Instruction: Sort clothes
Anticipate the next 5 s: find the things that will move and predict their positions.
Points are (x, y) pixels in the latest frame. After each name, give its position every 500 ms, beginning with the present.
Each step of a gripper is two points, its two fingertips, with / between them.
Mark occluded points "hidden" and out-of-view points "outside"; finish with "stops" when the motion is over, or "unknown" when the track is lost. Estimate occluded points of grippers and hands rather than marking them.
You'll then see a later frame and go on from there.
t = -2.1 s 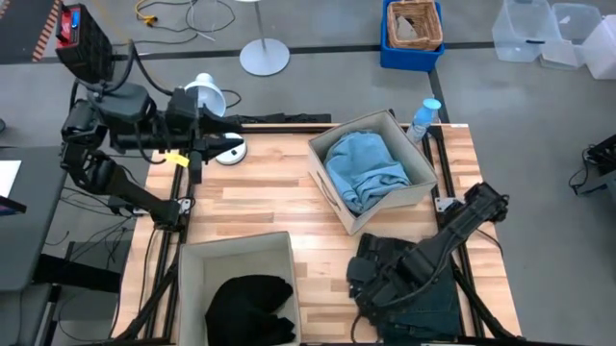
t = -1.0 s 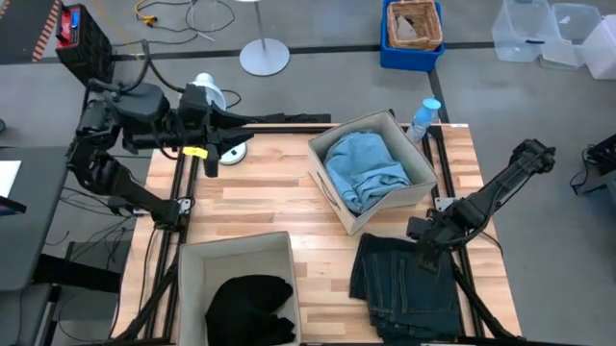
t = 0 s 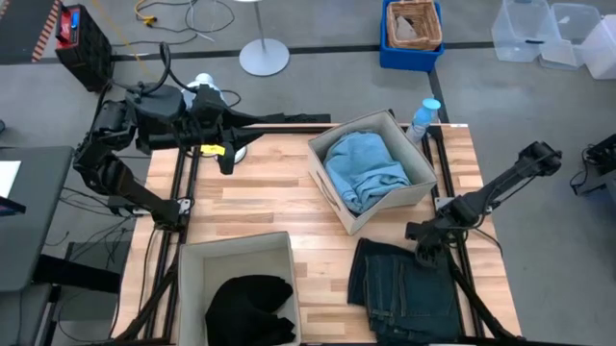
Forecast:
dark blue folded jeans: (405, 291) (404, 294) (400, 296) (394, 290) (390, 279) (384, 261) (373, 249) (347, 234) (298, 220) (253, 230) (231, 246)
robot's left gripper: (259, 120)/(264, 131) (259, 120)/(264, 131) (259, 120)/(264, 131) (259, 120)/(264, 131) (259, 120)/(264, 131) (259, 120)/(264, 131) (259, 120)/(264, 131) (249, 105)/(253, 117) (212, 89)/(214, 100) (190, 74)/(191, 85) (183, 71)/(184, 82)
robot's right gripper: (415, 266)/(417, 255) (414, 266)/(414, 262) (404, 261)/(404, 261) (398, 254)/(398, 254) (398, 251)/(398, 250) (400, 241)/(400, 241) (395, 226)/(395, 226) (372, 211)/(372, 211) (330, 196)/(330, 196) (279, 204)/(279, 204) (255, 204)/(255, 204)

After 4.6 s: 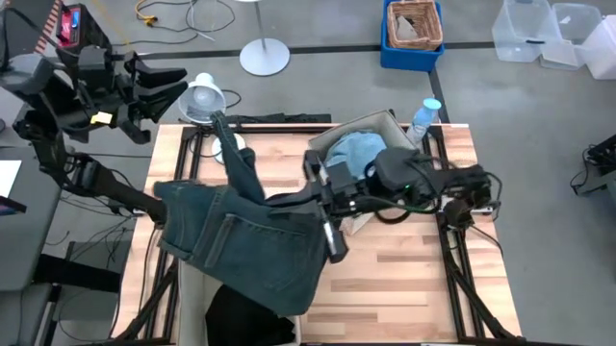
dark blue folded jeans: (244, 234) (228, 249) (219, 270) (216, 294) (233, 306) (248, 302) (245, 294) (243, 291) (244, 290) stops
robot's left gripper: (189, 73)/(190, 84) (182, 70)/(183, 82) (181, 70)/(181, 81) (185, 80)/(184, 91) (191, 91)/(189, 103) (181, 106)/(179, 117) (182, 111)/(180, 123) (185, 112)/(184, 124) stops
robot's right gripper: (271, 207)/(271, 207) (254, 205)/(254, 205) (229, 254)/(229, 254) (219, 283)/(219, 283) (228, 303)/(228, 303) (247, 285)/(247, 285) (236, 260)/(236, 260) (237, 262)/(238, 257) (226, 265)/(225, 249) (258, 279)/(258, 278) (269, 269)/(269, 269)

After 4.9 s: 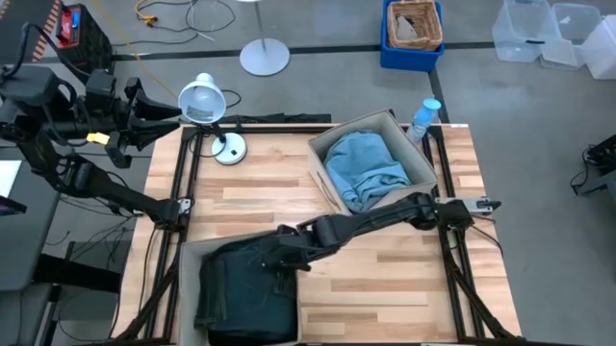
robot's left gripper: (186, 113)/(184, 125) (186, 114)/(185, 125) (195, 113)/(195, 125) (215, 145)/(215, 145) (218, 164)/(218, 164) (228, 166)/(228, 166) (227, 166)/(227, 166) (233, 174)/(233, 174) (242, 187)/(242, 187) (236, 188)/(236, 188) (237, 191)/(237, 191)
robot's right gripper: (270, 271)/(270, 271) (265, 268)/(265, 268) (260, 256)/(260, 256) (276, 229)/(276, 229) (322, 208)/(322, 208) (378, 203)/(378, 203) (391, 203)/(391, 203) (384, 217)/(384, 217) (399, 235)/(399, 235) (385, 241)/(385, 241) (379, 236)/(379, 236)

